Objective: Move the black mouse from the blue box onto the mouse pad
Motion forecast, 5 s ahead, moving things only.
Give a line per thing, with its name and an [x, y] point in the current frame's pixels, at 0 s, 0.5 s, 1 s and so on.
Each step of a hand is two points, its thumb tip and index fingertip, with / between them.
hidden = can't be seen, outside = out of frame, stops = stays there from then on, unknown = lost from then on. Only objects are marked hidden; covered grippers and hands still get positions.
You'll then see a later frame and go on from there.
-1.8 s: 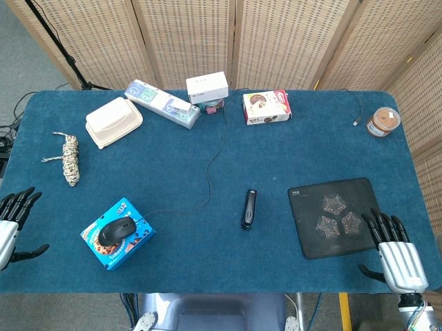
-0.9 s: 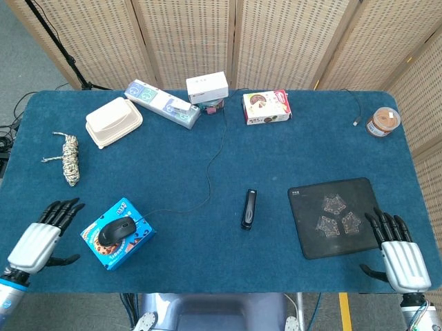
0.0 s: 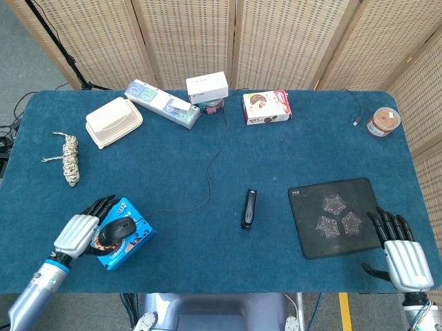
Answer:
black wired mouse: [117, 231] [118, 230] [124, 225] [142, 212] [186, 211] [206, 225] [219, 233] stops
left robot hand: [113, 249]/[119, 200] [119, 245]/[124, 212] [128, 240]/[132, 215] [145, 228]/[149, 203] [189, 226]/[195, 202] [209, 238]/[215, 214] [222, 249]/[230, 216] [214, 251]/[228, 201] [186, 229]/[200, 179] [113, 218]/[121, 168] [72, 225]/[70, 174]
right robot hand: [362, 264]/[367, 212] [361, 264]/[367, 212] [361, 264]/[367, 212] [362, 265]/[367, 212] [364, 263]/[370, 211] [364, 262]/[371, 211] [364, 262]/[370, 211] [362, 263]/[367, 212] [358, 266]/[360, 214] [342, 262]/[330, 215] [297, 261]/[270, 222]

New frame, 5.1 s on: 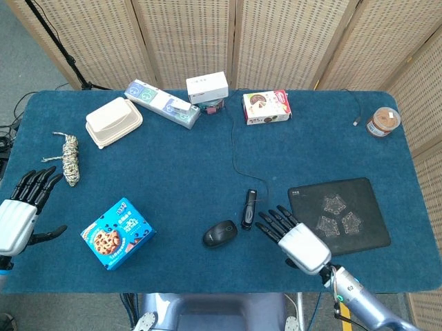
black wired mouse: [220, 234] [220, 234] [220, 234] [221, 234] [220, 233] [223, 218] [271, 176] [317, 163] [351, 168] [360, 180] [353, 187]
left robot hand: [66, 227]/[62, 175] [52, 224]/[40, 170] [44, 222]/[27, 167] [44, 222]/[26, 166] [45, 222]/[27, 166] [47, 223]/[30, 167] [48, 222]/[33, 167] [55, 221]/[44, 166] [61, 219]/[52, 165] [66, 220]/[60, 167] [67, 219]/[62, 167]
right robot hand: [287, 261]/[256, 224] [248, 259]/[216, 225] [229, 255]/[203, 225] [226, 251]/[205, 224] [224, 248]/[204, 223] [227, 234]/[208, 207] [274, 193]/[258, 163] [319, 179]/[307, 148] [351, 183]/[342, 153] [361, 194]/[352, 165] [355, 199]/[345, 173]

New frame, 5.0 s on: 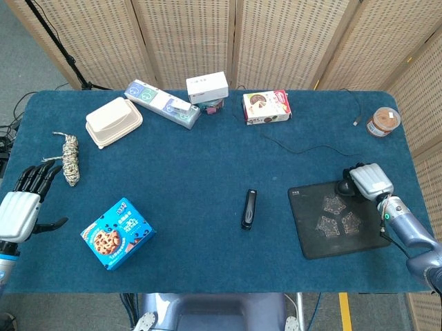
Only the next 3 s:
left robot hand: [67, 219]/[62, 167] [68, 219]/[62, 167] [68, 219]/[62, 167] [67, 220]/[62, 167] [66, 220]/[61, 168] [64, 222]/[58, 169] [55, 228]/[46, 176]
right robot hand: [355, 199]/[345, 173] [359, 199]/[348, 172] [362, 199]/[352, 172] [364, 200]/[352, 171] [365, 201]/[352, 170] [356, 200]/[338, 164] [349, 220]/[339, 172]

